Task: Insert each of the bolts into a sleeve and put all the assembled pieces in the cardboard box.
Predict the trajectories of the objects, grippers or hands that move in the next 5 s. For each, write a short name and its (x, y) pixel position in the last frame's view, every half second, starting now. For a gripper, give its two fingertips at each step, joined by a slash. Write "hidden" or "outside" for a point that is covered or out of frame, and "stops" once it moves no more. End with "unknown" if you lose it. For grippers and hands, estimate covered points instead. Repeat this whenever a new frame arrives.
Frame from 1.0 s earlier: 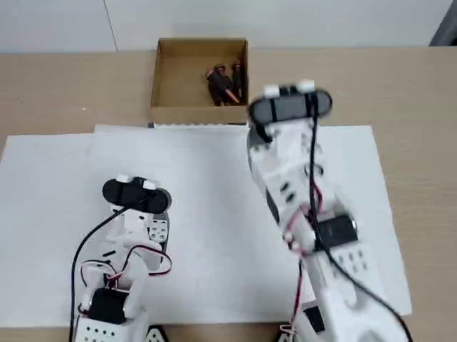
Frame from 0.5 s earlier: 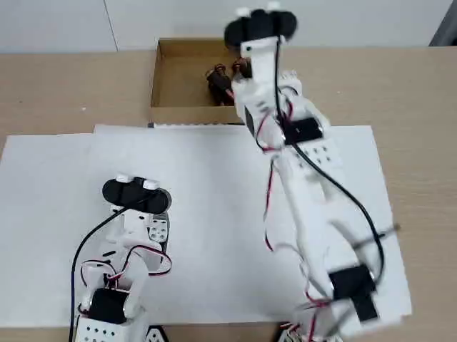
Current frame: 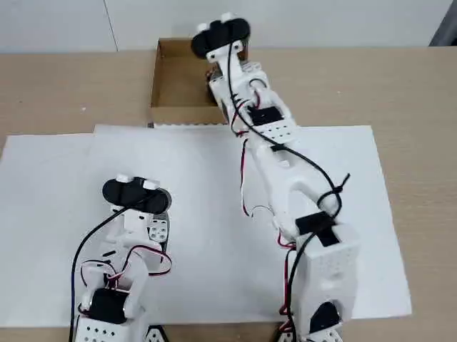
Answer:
right gripper: (221, 70)/(231, 66) (207, 74)/(222, 65) (193, 69)/(215, 53) (212, 49)/(229, 36) (270, 46)/(283, 40) (327, 82)/(339, 80) (339, 131)/(349, 130) (329, 170)/(339, 170) (315, 182)/(324, 182) (303, 194)/(313, 194) (302, 199)/(311, 199)

